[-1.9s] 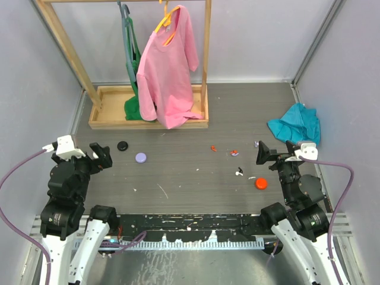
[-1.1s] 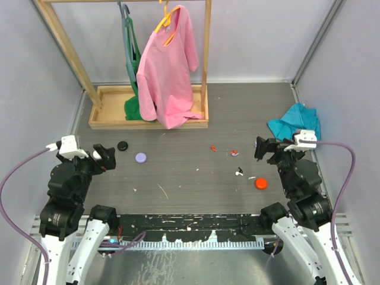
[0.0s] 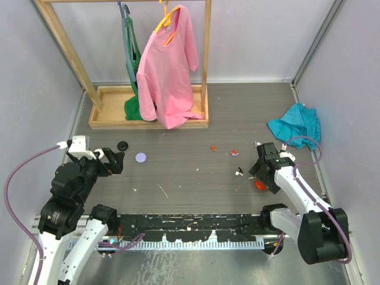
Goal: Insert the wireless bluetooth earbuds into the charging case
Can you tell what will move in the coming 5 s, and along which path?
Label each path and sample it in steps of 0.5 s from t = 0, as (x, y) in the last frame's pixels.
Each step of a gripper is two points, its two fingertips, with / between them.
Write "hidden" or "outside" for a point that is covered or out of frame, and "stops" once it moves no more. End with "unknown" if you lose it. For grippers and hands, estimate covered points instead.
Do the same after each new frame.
orange charging case: (261, 183) (260, 184) (254, 179) hidden hidden (177, 161) (176, 163) hidden hidden (163, 149) (161, 142)
robot's left gripper: (100, 152)/(123, 151) (100, 152)/(123, 151) (112, 152)/(134, 153) (140, 157)/(156, 157) (160, 161)/(169, 158) (170, 161)/(175, 159) (174, 163)/(178, 162) (176, 165)/(178, 164) (170, 158)/(172, 159) (163, 151)/(165, 153) (161, 144)/(162, 146)
robot's right gripper: (255, 177)/(270, 189) (256, 180)/(265, 189) (249, 176)/(259, 183) (213, 162)/(224, 161) (187, 167)/(192, 157) (179, 168)/(178, 155) (179, 169)/(176, 157) (178, 169)/(174, 156) (180, 165)/(179, 148) (176, 160)/(182, 144) (170, 148)/(174, 138)

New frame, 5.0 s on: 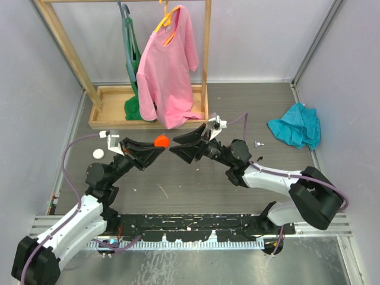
orange charging case: (161, 142) (162, 142) (162, 144) (168, 150) (172, 154) (173, 158) (173, 160) (173, 161) (172, 163) stops
robot's left gripper: (162, 144)/(163, 146) (163, 144)/(164, 146) (164, 144)/(165, 148) (164, 150)/(168, 159) (168, 153)/(171, 162) (172, 156)/(174, 163) (174, 161)/(175, 166) (174, 162)/(175, 166) (173, 163)/(174, 168) (174, 167)/(175, 171) (172, 167)/(173, 172)
robot's right gripper: (170, 148)/(173, 138) (166, 143)/(167, 137) (166, 145)/(166, 141) (171, 149)/(171, 144) (174, 155)/(175, 150) (175, 158)/(175, 153) (174, 160)/(174, 155) (174, 162)/(173, 156) (174, 163)/(175, 153) (176, 151)/(179, 139) (187, 140)/(199, 131)

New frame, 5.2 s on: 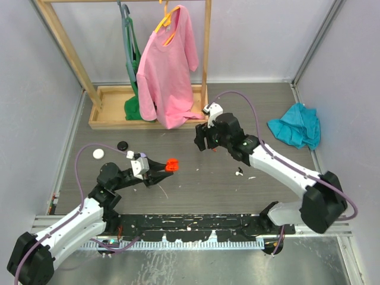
orange earbud: (213, 148) (213, 148) (213, 149) (211, 153) (210, 152) (209, 152) (209, 153) (210, 153) (210, 153) (209, 154) (207, 156)
robot's right gripper: (195, 141)/(208, 135) (204, 142)/(215, 140) (209, 145)/(216, 144) (207, 151)/(212, 151) (207, 158)/(213, 157) (205, 150)/(211, 149) (207, 152)/(212, 151) (207, 153)/(213, 152) (208, 153)/(212, 152) (207, 153)/(211, 152) (203, 154)/(207, 153)

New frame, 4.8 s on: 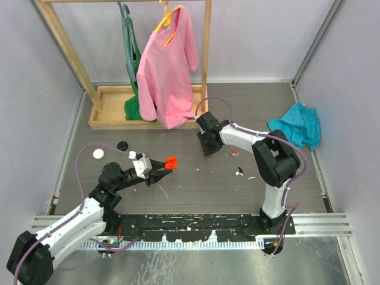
orange charging case: (171, 163) (169, 160) (169, 158) (168, 157) (167, 156) (166, 156) (166, 156) (166, 157) (167, 159) stops
orange earbud: (207, 156) hidden (185, 143) (176, 150) (169, 155) (166, 157) (165, 158) (165, 159) hidden hidden (169, 162)
robot's left gripper: (170, 165)/(172, 169) (169, 162)/(171, 166) (168, 159)/(170, 164) (168, 158)/(171, 162) (167, 157)/(169, 162) (167, 157)/(169, 162) (167, 157)/(169, 162) (167, 159)/(169, 163) stops
robot's right gripper: (206, 155)/(209, 153) (195, 145)/(198, 144) (186, 143)/(189, 141) (174, 152)/(177, 148) (168, 155)/(170, 151) (166, 156)/(168, 153) (166, 157)/(168, 153) (165, 161)/(168, 156) (165, 163)/(170, 155) (168, 159)/(176, 154) (172, 166)/(177, 163)

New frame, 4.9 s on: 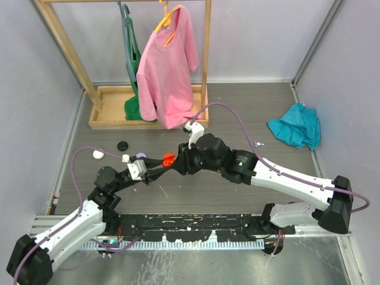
orange charging case: (169, 160) (169, 160) (169, 161) (170, 167) (171, 173) (170, 174) (172, 165) stops
orange earbud: hidden hidden hidden hidden hidden hidden (233, 152) (233, 152) (233, 152) (231, 154) (228, 158)
robot's left gripper: (169, 161)/(171, 165) (169, 162)/(171, 166) (169, 162)/(171, 167) (172, 169)/(173, 173) (174, 175)/(175, 180) (175, 173)/(175, 178) (172, 165)/(174, 170) stops
robot's right gripper: (172, 166)/(178, 163) (170, 164)/(176, 161) (171, 163)/(173, 162) (171, 169)/(173, 167) (170, 177)/(171, 172) (168, 179)/(168, 169) (195, 139)/(203, 132) (219, 142)/(229, 140) (228, 149)/(237, 150) (227, 151)/(233, 152) (223, 156)/(229, 156)

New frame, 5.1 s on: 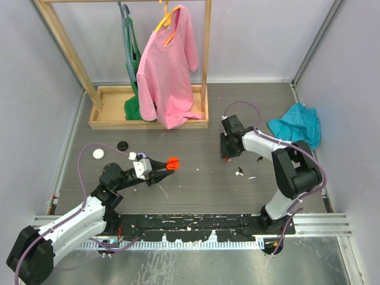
orange earbud: (227, 159) (226, 161) (216, 162) hidden hidden hidden (207, 163) (210, 167) (211, 170) (210, 170) (206, 170)
lavender earbud: (229, 158) hidden hidden hidden hidden (212, 166) (211, 165) (213, 168) (215, 169) (214, 170) (208, 170)
robot's right gripper: (223, 157)/(229, 156) (222, 159)/(225, 159) (213, 159)/(216, 159) (208, 159)/(213, 160) (209, 165)/(215, 164) (208, 166)/(213, 165) (202, 161)/(207, 160) (203, 165)/(208, 163) (206, 166)/(213, 164) (209, 170)/(213, 168) (203, 169)/(206, 168)

